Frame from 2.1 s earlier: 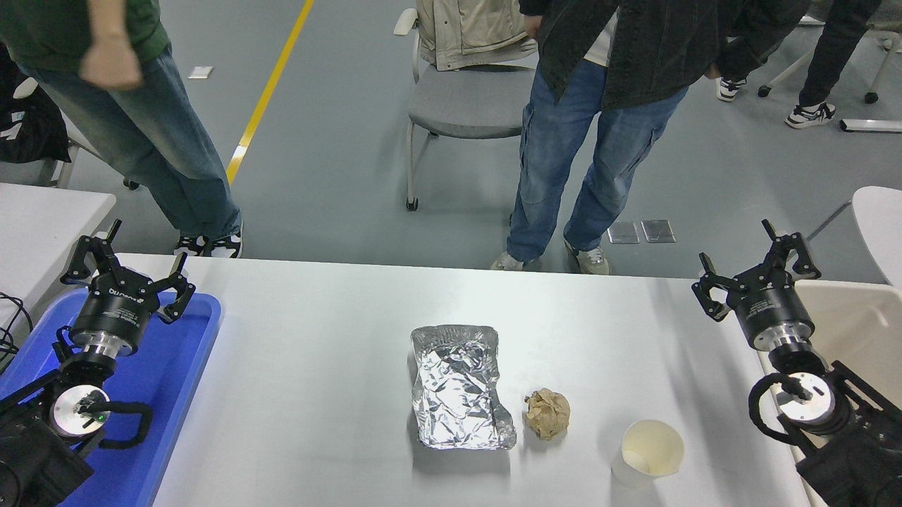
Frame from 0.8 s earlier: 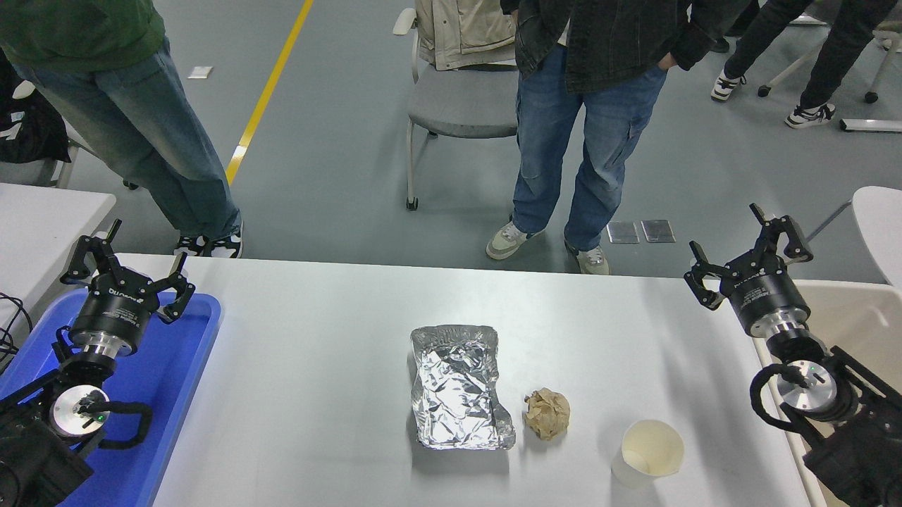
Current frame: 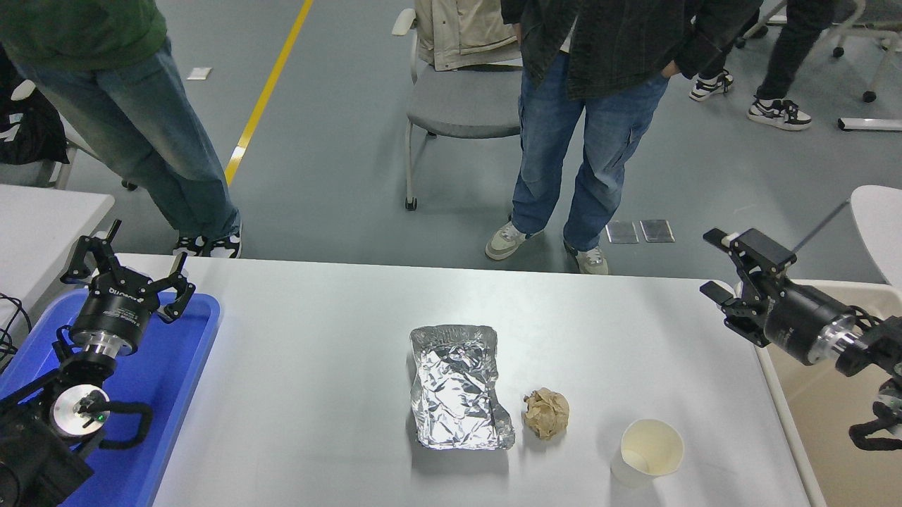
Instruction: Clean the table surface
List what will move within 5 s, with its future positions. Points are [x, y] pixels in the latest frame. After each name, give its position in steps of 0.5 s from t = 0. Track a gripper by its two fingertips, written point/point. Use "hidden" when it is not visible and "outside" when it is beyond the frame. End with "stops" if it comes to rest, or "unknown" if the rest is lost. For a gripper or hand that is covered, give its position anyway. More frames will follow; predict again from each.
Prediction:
white paper cup: [647, 453] [647, 453] [647, 453] [647, 453] [650, 451] [658, 447] [684, 388] [735, 277] [796, 223] hidden hidden
robot's right gripper: [701, 238]/[700, 284] [657, 303]/[692, 320] [643, 386]/[685, 369] [654, 448]/[696, 420] [660, 445]/[671, 438] [667, 442]/[667, 442] [682, 410]/[682, 410] [737, 278]/[737, 278] [786, 211]/[786, 211] [878, 215]/[878, 215] outside

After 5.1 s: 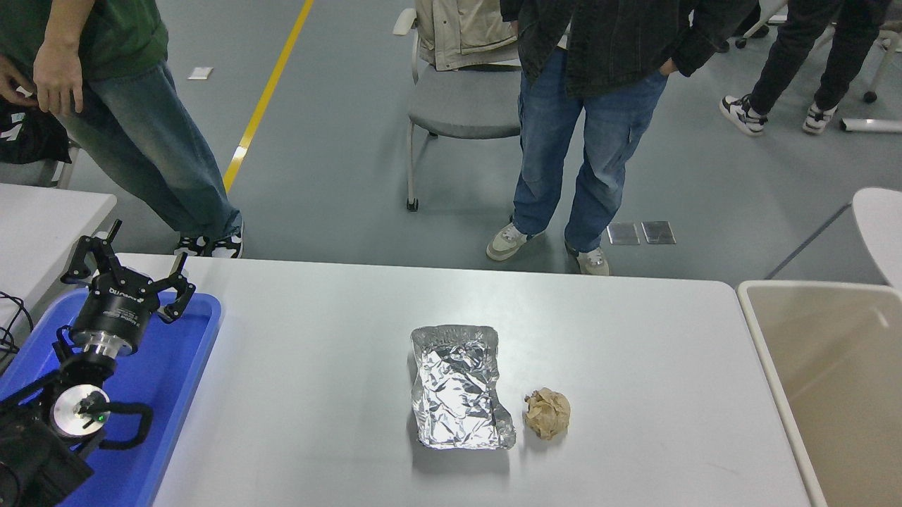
white paper cup: hidden [885, 328] [849, 397] [851, 408] [815, 435] hidden hidden hidden hidden hidden hidden
robot's right gripper: outside outside [862, 400]/[862, 400] [879, 404]/[879, 404] [858, 385]/outside [881, 315]/outside [898, 210]/[865, 261] [801, 210]/[742, 245] [761, 218]/[703, 248] [658, 189]/[622, 238] [491, 225]/[517, 266]

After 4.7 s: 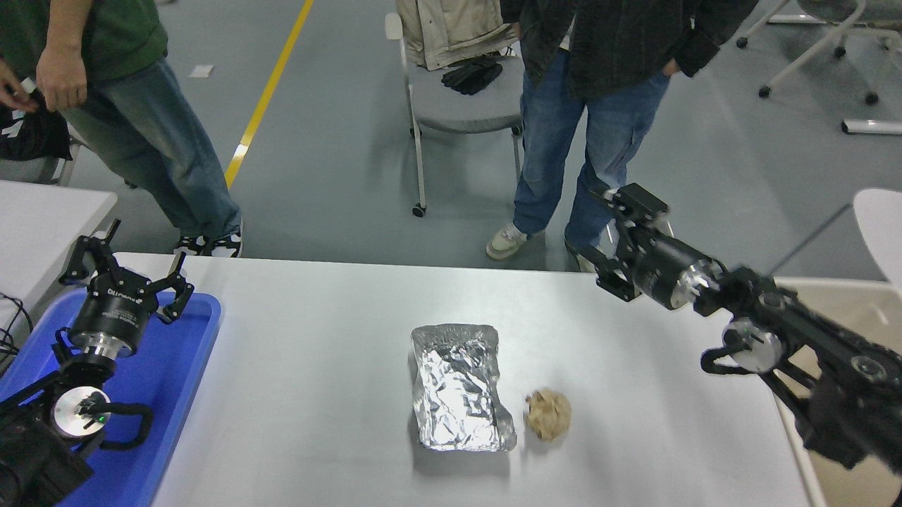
aluminum foil tray: [459, 389] [459, 389] [459, 389] [459, 389] [459, 389] [459, 389] [451, 385] [425, 370] [421, 279] [465, 203] [670, 194]
robot's right gripper: [590, 185]/[579, 239] [449, 276]/[493, 298] [457, 345]/[511, 341] [486, 354]/[539, 353] [466, 365]/[519, 368] [461, 390]/[503, 391] [478, 391]/[478, 391] [459, 371]/[459, 371] [441, 298]/[441, 298] [480, 208]/[480, 208] [682, 198]/[682, 198]

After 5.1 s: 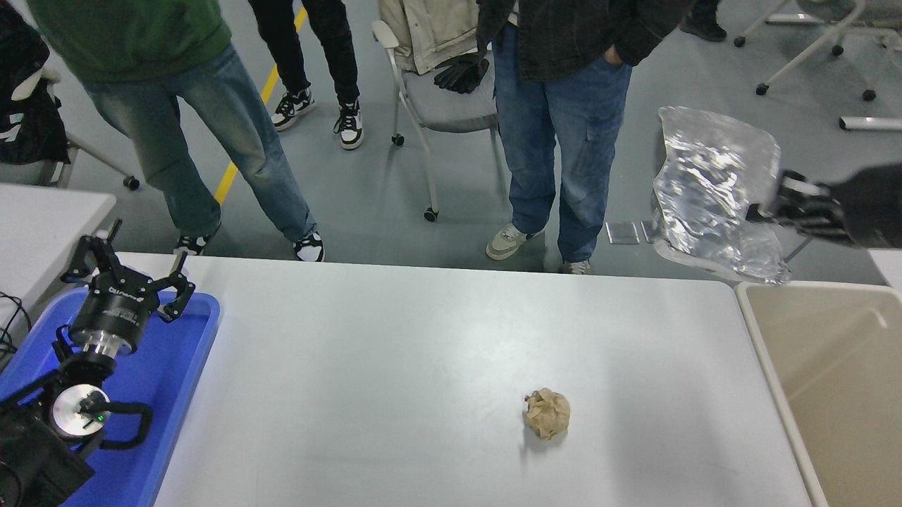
aluminum foil tray: [717, 194] [877, 286] [891, 394] [885, 430] [879, 432] [848, 449] hidden hidden hidden hidden hidden
robot's right gripper: [731, 207]/[731, 207] outside outside outside outside outside outside [891, 279]/[874, 332] [802, 218]/[754, 257] [756, 221]/[702, 251] [669, 217]/[637, 261]

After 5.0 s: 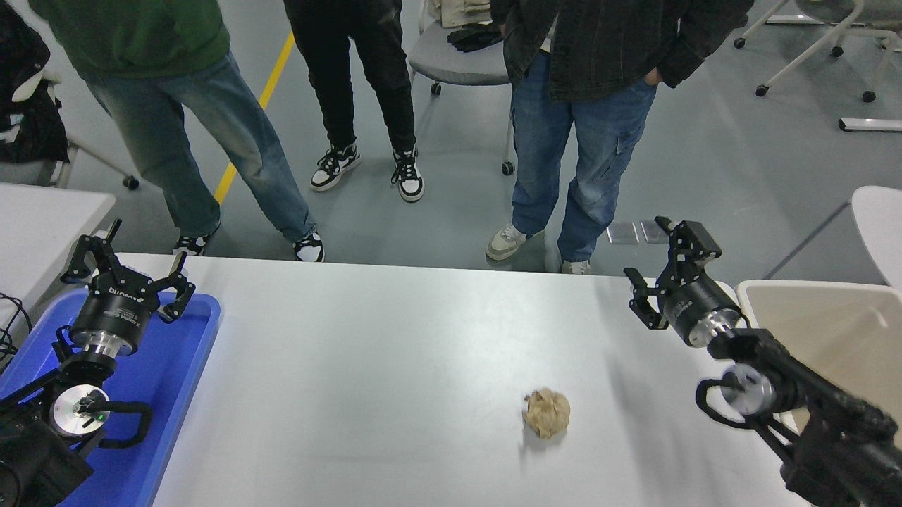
crumpled brown paper ball: [547, 414] [547, 414] [547, 414] [545, 413] [538, 408] [535, 405] [531, 400] [547, 356] [599, 293] [729, 272] [867, 317]
robot's right gripper: [672, 217]/[638, 261] [574, 299]/[597, 341] [545, 362]/[595, 370] [523, 403]/[568, 372] [512, 434]/[552, 396] [505, 422]/[540, 392] [518, 406]/[518, 406] [516, 367]/[516, 367] [572, 281]/[572, 281] [677, 255]/[677, 255] [865, 308]/[865, 308]

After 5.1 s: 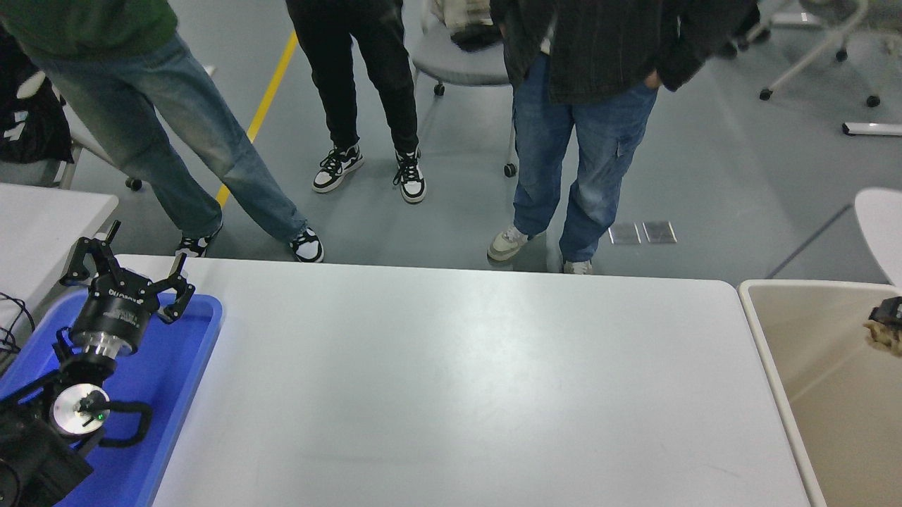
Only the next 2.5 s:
crumpled brown paper ball: [889, 331] [885, 417] hidden hidden hidden hidden
robot's right gripper: [890, 335]/[890, 335] [888, 406]/[888, 406] [865, 390]/outside [866, 321]/[890, 374] [824, 242]/[782, 282] [743, 213]/[689, 244]

